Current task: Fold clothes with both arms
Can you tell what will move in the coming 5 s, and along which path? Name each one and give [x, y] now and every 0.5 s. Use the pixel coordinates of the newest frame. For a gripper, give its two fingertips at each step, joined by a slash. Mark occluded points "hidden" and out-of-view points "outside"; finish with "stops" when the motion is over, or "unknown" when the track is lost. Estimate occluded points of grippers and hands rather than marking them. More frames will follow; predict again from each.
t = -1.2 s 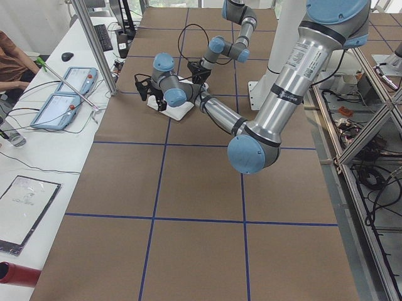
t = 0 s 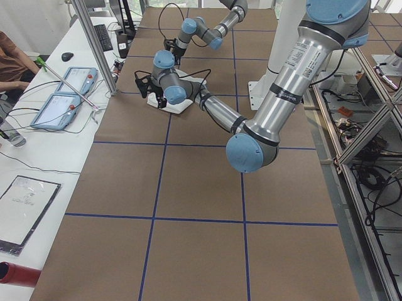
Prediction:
robot's left gripper: [159, 107]/[152, 93] [159, 107]/[152, 93] [156, 109]/[151, 94] [145, 131]/[147, 115] [129, 162]/[140, 146] [131, 174]/[143, 157] [146, 198]/[156, 179] [158, 214]/[165, 193] [161, 219]/[167, 197] [169, 229]/[174, 206] [171, 230]/[176, 208]
robot's right gripper: [172, 69]/[172, 69] [171, 68]/[170, 65] [166, 59]/[163, 50] [163, 27]/[159, 20] [175, 3]/outside [187, 0]/outside [194, 5]/outside [194, 9]/[194, 4] [194, 7]/[195, 3] stops

